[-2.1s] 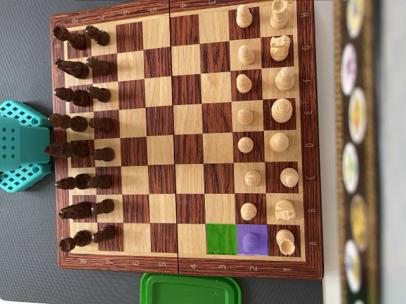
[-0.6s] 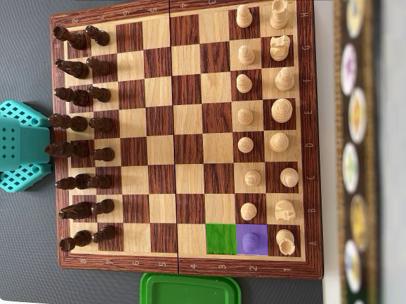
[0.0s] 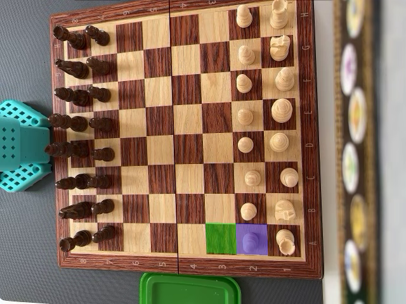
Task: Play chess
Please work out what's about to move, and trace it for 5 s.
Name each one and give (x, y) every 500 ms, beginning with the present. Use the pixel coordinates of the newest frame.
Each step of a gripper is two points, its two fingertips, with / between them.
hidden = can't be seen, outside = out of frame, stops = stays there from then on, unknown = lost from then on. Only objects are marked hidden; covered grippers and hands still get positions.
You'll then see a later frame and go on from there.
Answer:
gripper: outside outside outside (39, 157)/(33, 180) (112, 157)/(109, 172) (133, 173)/(130, 185) (161, 188)/(158, 200) (218, 217)/(214, 229) (245, 232)/(241, 244) (268, 239)/(266, 252) (269, 237)/(267, 248)

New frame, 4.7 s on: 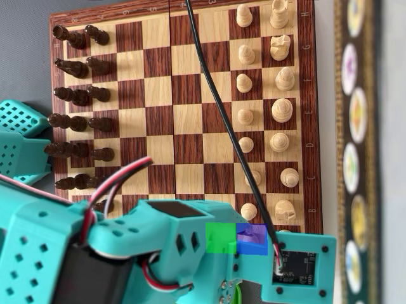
white pawn: (251, 241) (251, 241) (251, 241) (251, 241) (251, 241) (244, 242) (235, 243) (228, 243) (221, 243) (217, 242) (217, 240)
gripper: (273, 242)/(270, 254) (279, 241)/(276, 253) (275, 249)/(272, 260) (273, 248)/(270, 260) (273, 248)/(272, 252) (275, 251)/(274, 255) (257, 246)/(256, 250) (242, 248)/(241, 251) (229, 246)/(228, 250) (239, 247)/(238, 250) (233, 240)/(232, 244)

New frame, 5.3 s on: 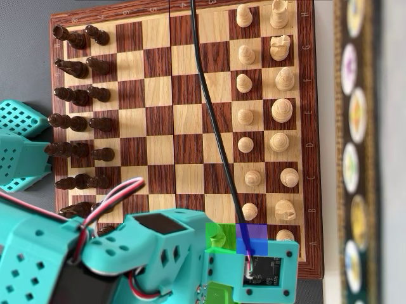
gripper: (238, 243)/(237, 247) (239, 242)/(238, 246) (238, 241)/(236, 249) (241, 235)/(239, 243) (241, 236)/(239, 244) (242, 237)/(240, 250) (244, 248)/(240, 264) (200, 251)/(196, 270) (170, 198)/(166, 218) (148, 137)/(145, 160) (88, 76)/(84, 105)

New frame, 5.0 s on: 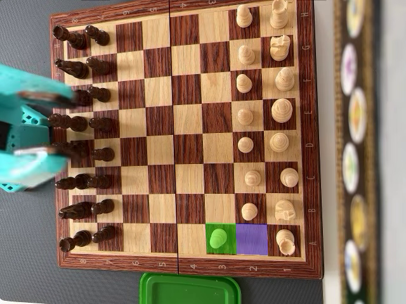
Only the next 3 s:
gripper: (88, 76)/(84, 105) outside outside outside outside stops

